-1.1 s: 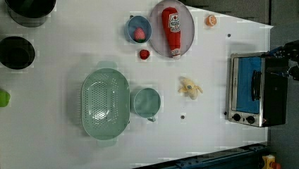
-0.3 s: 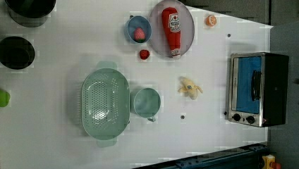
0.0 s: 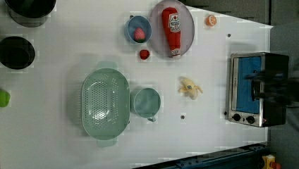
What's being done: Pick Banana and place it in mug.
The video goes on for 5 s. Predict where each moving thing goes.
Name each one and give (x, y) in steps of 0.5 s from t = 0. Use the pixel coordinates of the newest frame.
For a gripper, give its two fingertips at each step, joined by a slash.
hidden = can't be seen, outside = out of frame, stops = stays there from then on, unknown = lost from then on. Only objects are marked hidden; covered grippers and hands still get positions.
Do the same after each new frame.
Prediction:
yellow plush peeled banana: (190, 88) (190, 88) (190, 88) (189, 87) (190, 87) (198, 86) (232, 88) (244, 90) (246, 92) (176, 98) (160, 100)
black robot gripper: (246, 77)/(254, 95) (202, 96)/(205, 97) (193, 91)/(196, 93) (188, 89)/(191, 91) (186, 88)/(188, 90) (196, 88)/(198, 91) (228, 90)/(230, 93) (239, 93)/(241, 95) (240, 95)/(242, 98) (171, 101)/(174, 104) (156, 102)/(159, 105)

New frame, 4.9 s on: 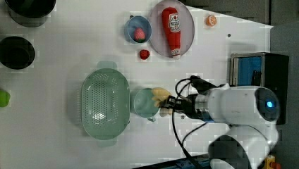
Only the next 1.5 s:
yellow plush peeled banana: (162, 100) (154, 97) (146, 102) (145, 101)
black robot gripper: (158, 103)/(161, 106) (150, 99)/(152, 102) (146, 99)/(150, 101) (172, 95)/(178, 97)

